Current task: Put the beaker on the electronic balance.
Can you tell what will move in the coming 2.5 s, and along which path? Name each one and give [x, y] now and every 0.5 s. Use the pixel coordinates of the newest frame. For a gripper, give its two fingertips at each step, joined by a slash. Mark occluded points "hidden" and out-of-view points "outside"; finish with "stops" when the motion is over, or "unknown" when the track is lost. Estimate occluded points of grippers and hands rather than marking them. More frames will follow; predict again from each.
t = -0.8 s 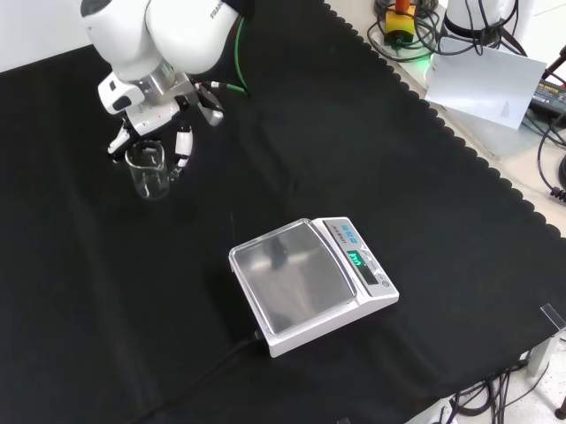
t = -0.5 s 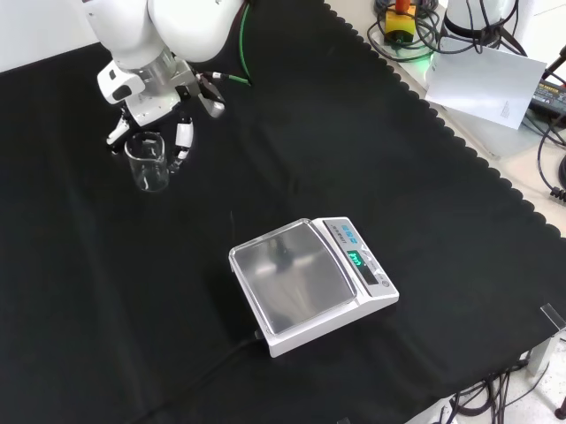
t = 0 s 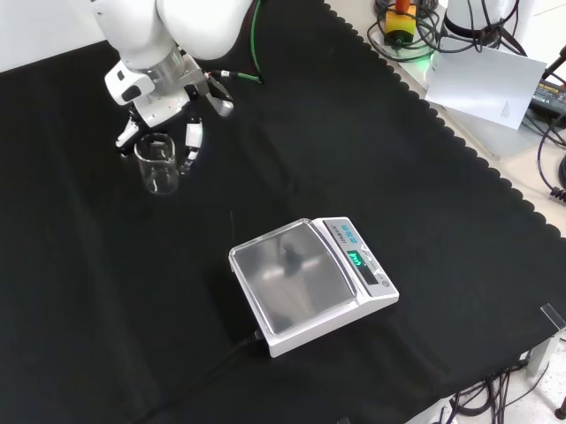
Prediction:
clear glass beaker: [157, 163] [187, 174] [237, 199] [287, 223] [289, 240] [289, 243]
robot gripper: [126, 157]/[182, 172] [154, 173]/[212, 181] [203, 201]/[264, 200] [253, 228]/[315, 219] [254, 247]/[317, 236] [254, 252]/[317, 238]

